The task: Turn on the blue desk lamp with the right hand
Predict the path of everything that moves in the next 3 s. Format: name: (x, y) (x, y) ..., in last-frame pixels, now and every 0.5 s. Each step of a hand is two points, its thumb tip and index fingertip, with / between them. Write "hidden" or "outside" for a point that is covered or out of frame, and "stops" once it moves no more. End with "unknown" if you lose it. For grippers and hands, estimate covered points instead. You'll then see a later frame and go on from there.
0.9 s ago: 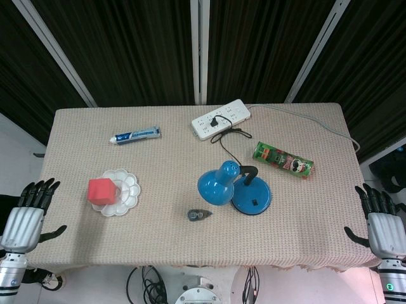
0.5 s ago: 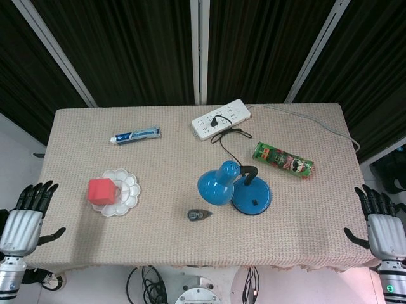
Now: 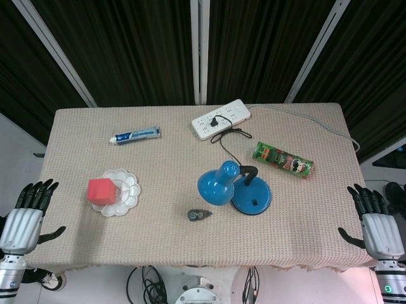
right robot hand: (339, 229)/(348, 187) (307, 243)/(299, 200) (289, 240)/(275, 201) (278, 240)/(259, 202) (274, 241)/(254, 202) (274, 242)/(254, 202) (283, 230)/(271, 189)

